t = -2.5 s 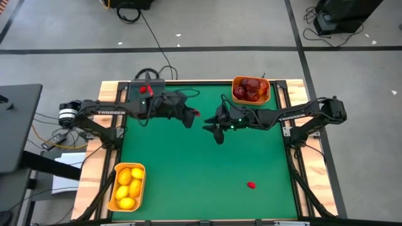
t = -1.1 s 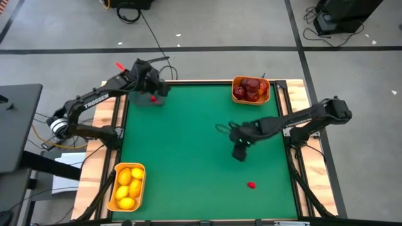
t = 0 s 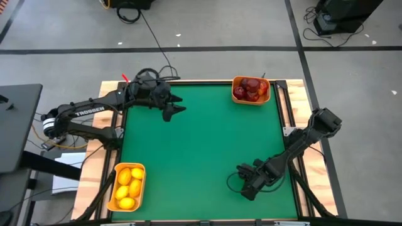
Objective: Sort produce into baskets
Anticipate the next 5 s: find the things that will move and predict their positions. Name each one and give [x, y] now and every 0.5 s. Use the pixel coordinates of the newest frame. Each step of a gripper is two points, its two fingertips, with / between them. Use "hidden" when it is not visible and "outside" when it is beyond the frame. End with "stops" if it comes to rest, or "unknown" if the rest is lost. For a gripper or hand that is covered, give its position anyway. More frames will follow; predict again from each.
red strawberry: hidden [209, 124] [202, 114] [200, 110] [199, 108] [197, 107] [190, 103] hidden hidden [138, 95] [138, 95]
robot's left gripper: [182, 99]/[186, 108] [193, 100]/[189, 108] [199, 108]/[197, 113] [199, 106]/[198, 111] [199, 105]/[198, 108] [199, 106]/[198, 109] [196, 104]/[196, 105] [163, 93]/[164, 93] [151, 88]/[156, 89] [150, 77]/[156, 80] [138, 87]/[139, 89]
robot's right gripper: [247, 184]/[248, 182] [213, 136]/[214, 135] [198, 116]/[199, 114] [198, 111]/[198, 109] [195, 108]/[196, 106] [193, 107]/[193, 103] [195, 118]/[197, 108] [210, 141]/[212, 132] [208, 146]/[209, 138] [208, 135]/[209, 133] [221, 120]/[221, 120]

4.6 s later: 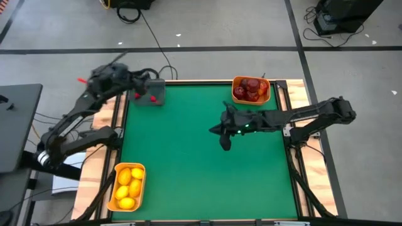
robot's left gripper: [146, 72]/[151, 75] [136, 92]/[137, 93] [153, 106]/[153, 107] [154, 115]/[154, 115] [156, 122]/[156, 122] [158, 125]/[158, 125] [155, 130]/[155, 130] [152, 130]/[152, 130] [156, 130]/[156, 130] stops
robot's right gripper: [209, 132]/[209, 131] [228, 118]/[228, 118] [245, 123]/[245, 123] [247, 124]/[247, 124] [248, 128]/[248, 128] [248, 132]/[248, 132] [253, 122]/[253, 122] [253, 120]/[253, 120] [255, 118]/[255, 117] [251, 122]/[251, 121] [251, 118]/[251, 117]

